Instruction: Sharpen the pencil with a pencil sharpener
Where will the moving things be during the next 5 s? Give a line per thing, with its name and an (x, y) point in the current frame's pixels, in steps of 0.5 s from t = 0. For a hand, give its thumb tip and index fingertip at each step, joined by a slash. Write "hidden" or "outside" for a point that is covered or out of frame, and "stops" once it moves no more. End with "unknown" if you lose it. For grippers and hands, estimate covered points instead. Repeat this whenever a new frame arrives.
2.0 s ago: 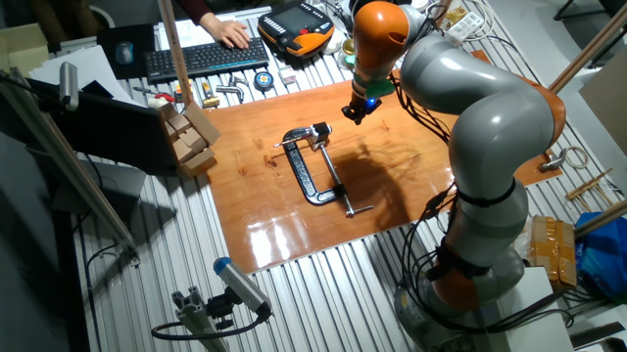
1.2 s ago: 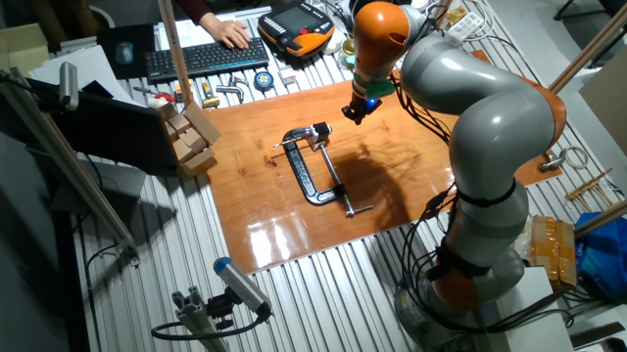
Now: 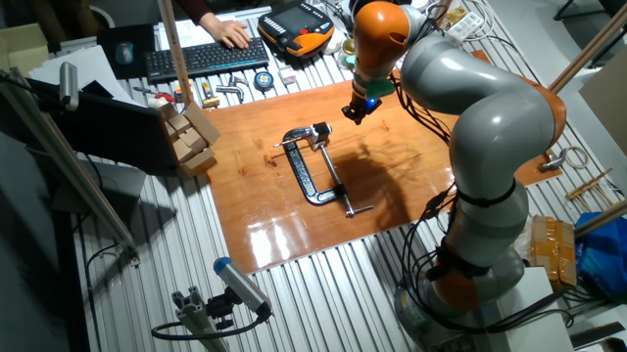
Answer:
human hand: (246, 28)/(250, 42) (244, 26)/(248, 40) (236, 20)/(239, 31) (213, 25)/(212, 33) (181, 36)/(174, 44) (149, 48)/(136, 54) (165, 49)/(154, 56) (193, 49)/(186, 56) (221, 48)/(218, 56) (234, 44)/(233, 52) (243, 38)/(244, 48)

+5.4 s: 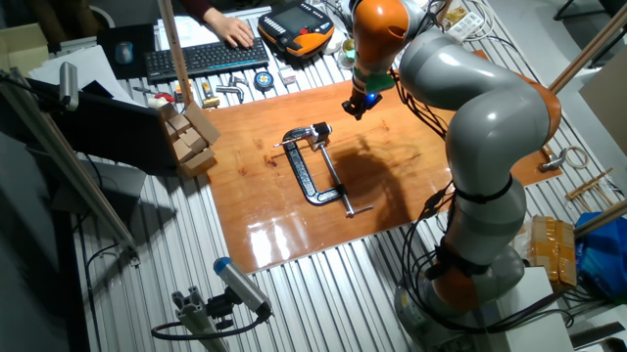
human hand: (251, 34)/(253, 45) (240, 35)/(240, 45) (225, 35)/(221, 44) (221, 36)/(218, 45) (219, 40)/(218, 49) (220, 44)/(220, 54) (223, 46)/(223, 56) stops

